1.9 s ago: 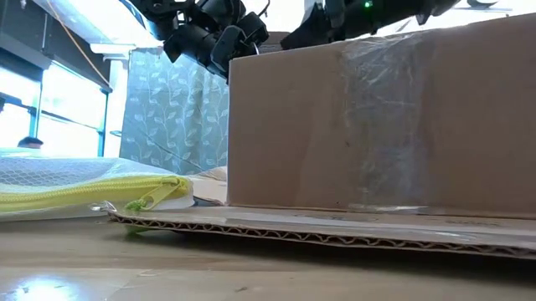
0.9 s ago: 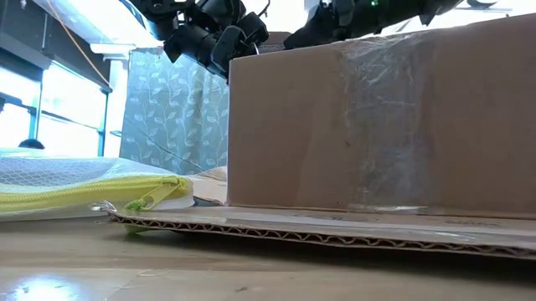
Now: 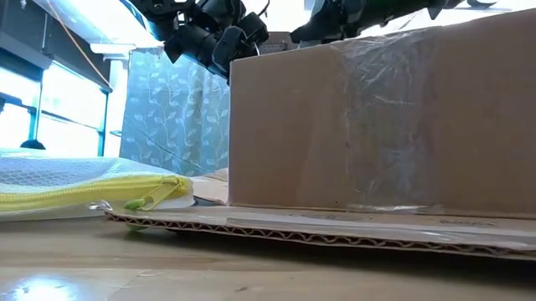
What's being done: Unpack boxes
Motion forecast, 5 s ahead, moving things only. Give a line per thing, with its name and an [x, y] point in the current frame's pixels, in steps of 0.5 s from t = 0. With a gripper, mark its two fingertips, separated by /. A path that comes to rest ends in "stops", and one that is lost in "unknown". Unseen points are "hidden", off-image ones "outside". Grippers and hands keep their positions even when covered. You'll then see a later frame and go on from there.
robot's right gripper: [290, 37]/[290, 39] [283, 44]/[284, 46] [285, 38]/[285, 39] [288, 48]/[288, 50] [286, 43]/[287, 45] [286, 44]/[287, 47] [288, 60]/[290, 62] [306, 58]/[307, 61] [337, 57]/[338, 59] [392, 59]/[393, 63] [432, 60]/[432, 63]

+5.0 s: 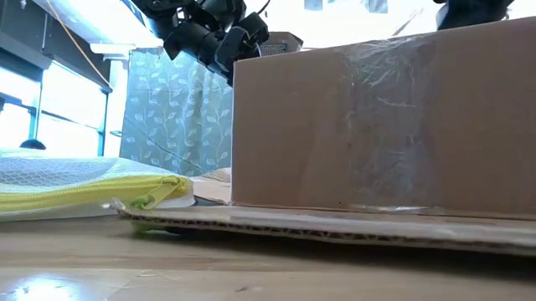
brown cardboard box: [383, 144] [391, 144] [427, 143] [442, 145] [411, 146] [381, 148] [368, 149] stops
clear bubble wrap sheet: hidden hidden hidden hidden hidden hidden [497, 180] [507, 199] [511, 205] stops
robot's left gripper: [280, 114]/[278, 108] [281, 113]/[279, 106] [261, 140]/[258, 136] [262, 111]/[264, 109] [349, 6]/outside [289, 89]/[289, 89] [260, 22]/[260, 22] outside outside outside outside
robot's right gripper: [432, 60]/[432, 63] [457, 50]/[457, 53] [465, 43]/[464, 45] [394, 27]/[395, 30] outside/[398, 0] outside/[397, 3] outside outside outside outside outside

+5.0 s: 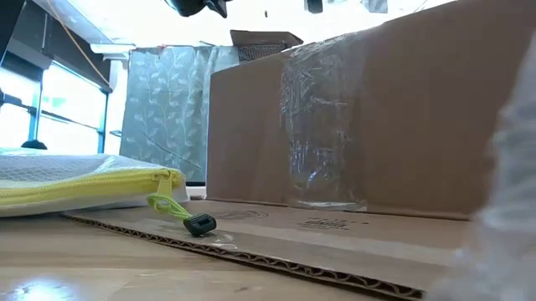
brown cardboard box: [368, 149] [368, 149] [368, 149] [368, 149] [368, 149] [368, 149] [367, 149] [306, 143] [287, 142] [278, 141] [268, 139]
clear bubble wrap sheet: [511, 205] [511, 205] [512, 205] [508, 195] [505, 186] [505, 180] [506, 173] [316, 151] [268, 150] stops
robot's left gripper: outside outside outside [313, 27]/[315, 22] [313, 27]/[314, 22] [319, 17]/[321, 8] [349, 71]/[349, 71] [276, 123]/[276, 123] [248, 79]/[248, 79] [170, 81]/[170, 81] [183, 140]/[183, 140]
robot's right gripper: outside outside outside [381, 5]/[371, 2] [343, 46]/[337, 24] [358, 46]/[356, 40] outside outside/[456, 6] [495, 43]/[489, 52] [415, 70]/[415, 75] [379, 101]/[382, 104]

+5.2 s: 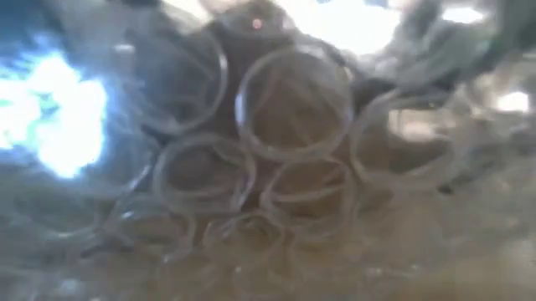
brown cardboard box: [264, 138] [211, 115] [228, 84] [240, 103] [252, 122] [261, 138] [261, 138] [261, 140] [262, 141] [265, 142] [270, 143]
white mesh pouch with yellow zipper: hidden [11, 161] [27, 169] [28, 177] [29, 186] [30, 192] stops
clear bubble wrap sheet: [268, 150] [305, 149] [356, 130] [347, 134] [338, 139] [330, 142] [328, 142] [327, 142] [325, 142] [314, 142] [310, 144]
robot's left gripper: [161, 138]/[161, 138] [152, 96]/[152, 96] [134, 101]/[134, 101] [151, 110]/[151, 110] [194, 77]/[194, 77] [280, 7]/[280, 7] [343, 62]/[346, 59] [335, 89]/[340, 86] [334, 91]/[340, 87] [337, 88]/[343, 85] [344, 49]/[350, 46]
robot's right gripper: [361, 105]/[365, 108] [341, 89]/[345, 91] [323, 46]/[328, 47] [326, 73]/[330, 73] [351, 103]/[355, 101] [408, 87]/[407, 88] [434, 97]/[430, 98] [423, 114]/[419, 114] [425, 118]/[421, 120] [425, 120]/[419, 122] [434, 106]/[428, 109]

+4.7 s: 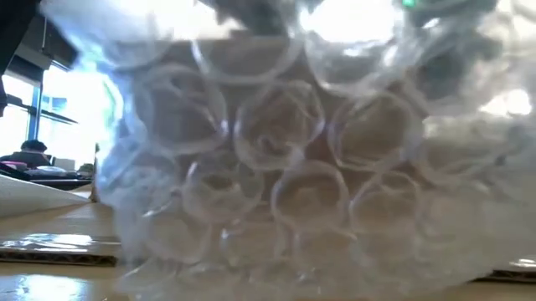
brown cardboard box: [266, 142] [273, 144] [279, 145] [278, 144] [277, 144] [278, 143] [280, 140] [281, 132] [283, 115] [296, 134] [299, 134]
clear bubble wrap sheet: [310, 142] [310, 144] [310, 147] [300, 144] [290, 142] [283, 142] [283, 140] [283, 140] [281, 142] stops
robot's left gripper: [340, 79]/[345, 76] [344, 40]/[349, 38] [338, 5]/outside [319, 60]/[312, 52] [321, 61]/[317, 52] [322, 67]/[321, 63] [319, 81]/[325, 79] [320, 91]/[329, 91] [318, 0]/outside [192, 57]/[198, 58] [206, 123]/[207, 123]
robot's right gripper: [431, 119]/[425, 121] [441, 107]/[434, 111] [448, 92]/[442, 96] [449, 102]/[443, 106] [444, 107]/[439, 110] [447, 111]/[440, 115] [461, 98]/[453, 103] [504, 83]/[490, 90] [427, 30]/[423, 35] [404, 85]/[408, 88] [381, 103]/[386, 108]

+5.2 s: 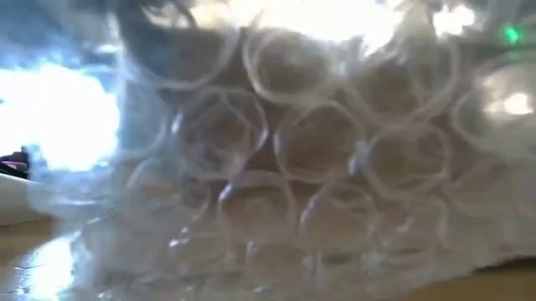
brown cardboard box: [297, 128] [314, 92] [281, 125] [263, 142] [261, 141] [270, 137] [279, 113] [281, 128] [282, 144] stops
clear bubble wrap sheet: [276, 142] [301, 140] [301, 140] [308, 135] [299, 139] [297, 142] [301, 141] [305, 139] [305, 138] [287, 138] [288, 140]
robot's left gripper: [204, 113]/[204, 113] [201, 34]/[201, 34] [242, 60]/[242, 60] [215, 37]/[215, 37] [201, 109]/[201, 109] [224, 126]/[224, 126] [182, 103]/[182, 103] [156, 95]/[156, 95] [182, 73]/[182, 73] [200, 76]/[200, 76] [213, 124]/[213, 124]
robot's right gripper: [367, 93]/[372, 99] [327, 37]/[331, 40] [290, 93]/[294, 94] [326, 47]/[329, 48] [376, 85]/[380, 90] [380, 119]/[385, 124] [332, 67]/[337, 72] [297, 101]/[302, 102] [296, 88]/[299, 89] [343, 56]/[344, 62] [353, 100]/[355, 103]

